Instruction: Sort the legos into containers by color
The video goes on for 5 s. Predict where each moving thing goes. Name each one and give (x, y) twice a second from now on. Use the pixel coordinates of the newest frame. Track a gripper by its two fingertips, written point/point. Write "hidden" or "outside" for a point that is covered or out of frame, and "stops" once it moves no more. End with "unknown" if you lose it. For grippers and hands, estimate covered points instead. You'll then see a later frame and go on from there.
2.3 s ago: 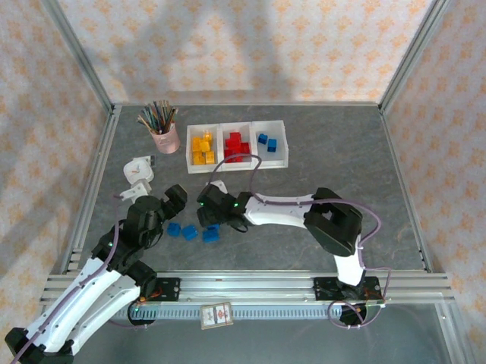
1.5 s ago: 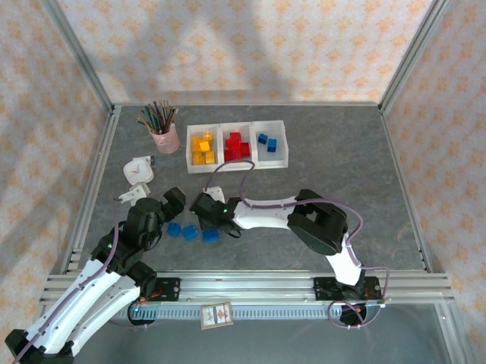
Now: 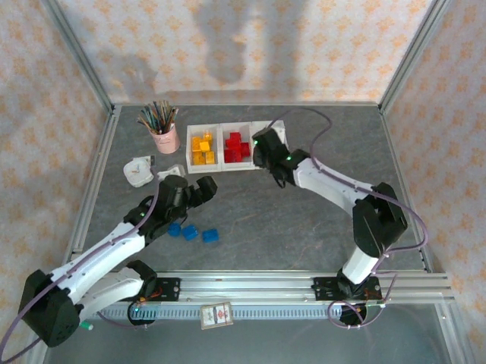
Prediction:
robot's left gripper: (190, 193)/(211, 182) (212, 174)/(234, 165) (213, 171)/(235, 163) (204, 163)/(227, 155) (178, 182)/(201, 172) (163, 199)/(185, 187) (154, 206)/(176, 192) (154, 206)/(176, 192) (155, 206)/(177, 192) (174, 193)/(198, 182) (194, 180)/(217, 172)
robot's right gripper: (260, 153)/(270, 154) (269, 126)/(279, 127) (267, 123)/(281, 124) (259, 124)/(278, 125) (235, 175)/(255, 171) (210, 218)/(230, 210) (202, 238)/(223, 228) (209, 234)/(224, 227) (212, 230)/(223, 225) (236, 187)/(248, 185) (269, 146)/(281, 148)

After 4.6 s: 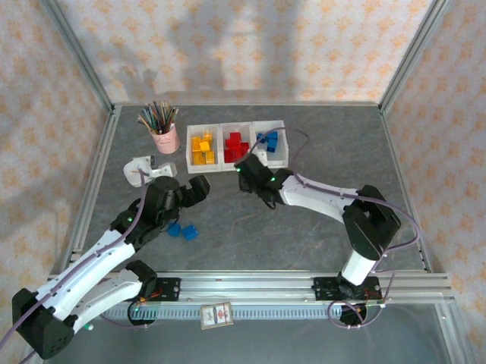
robot's left gripper: (179, 190)/(203, 180) (196, 178)/(220, 170) (199, 175)/(222, 167) (196, 173)/(219, 165) (177, 180)/(200, 171) (154, 197)/(177, 183) (143, 205)/(165, 188) (143, 205)/(165, 189) (146, 203)/(168, 187) (166, 188)/(189, 175) (181, 178)/(205, 167)
robot's right gripper: (245, 179)/(258, 178) (268, 141)/(281, 143) (265, 137)/(280, 139) (266, 138)/(283, 141) (241, 172)/(261, 170) (206, 218)/(226, 208) (182, 237)/(200, 223) (185, 235)/(198, 225) (194, 228)/(203, 222) (238, 171)/(250, 170) (270, 132)/(282, 134)

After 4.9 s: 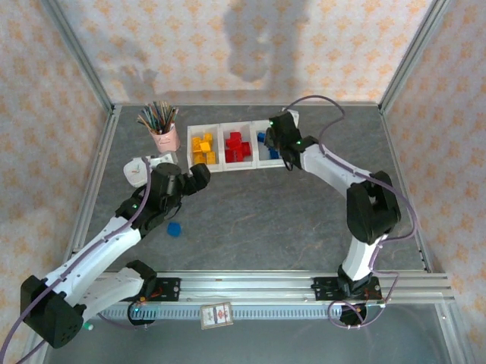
blue lego brick: (174, 229) (174, 229) (174, 229) (174, 229) (174, 229) (174, 229) (175, 226) (200, 194) hidden hidden (267, 143)
robot's left gripper: (179, 179)/(203, 168) (182, 175)/(205, 165) (177, 173)/(200, 162) (163, 180)/(187, 169) (141, 195)/(166, 180) (135, 201)/(159, 184) (135, 201)/(158, 184) (143, 195)/(167, 179) (171, 177)/(194, 165) (179, 166)/(201, 155) (125, 171)/(149, 155)
robot's right gripper: (271, 136)/(283, 138) (268, 134)/(282, 136) (254, 145)/(271, 146) (217, 186)/(236, 178) (185, 225)/(200, 210) (166, 235)/(180, 218) (172, 231)/(178, 223) (192, 207)/(198, 202) (258, 146)/(266, 146) (263, 131)/(279, 132) (331, 142)/(356, 154)

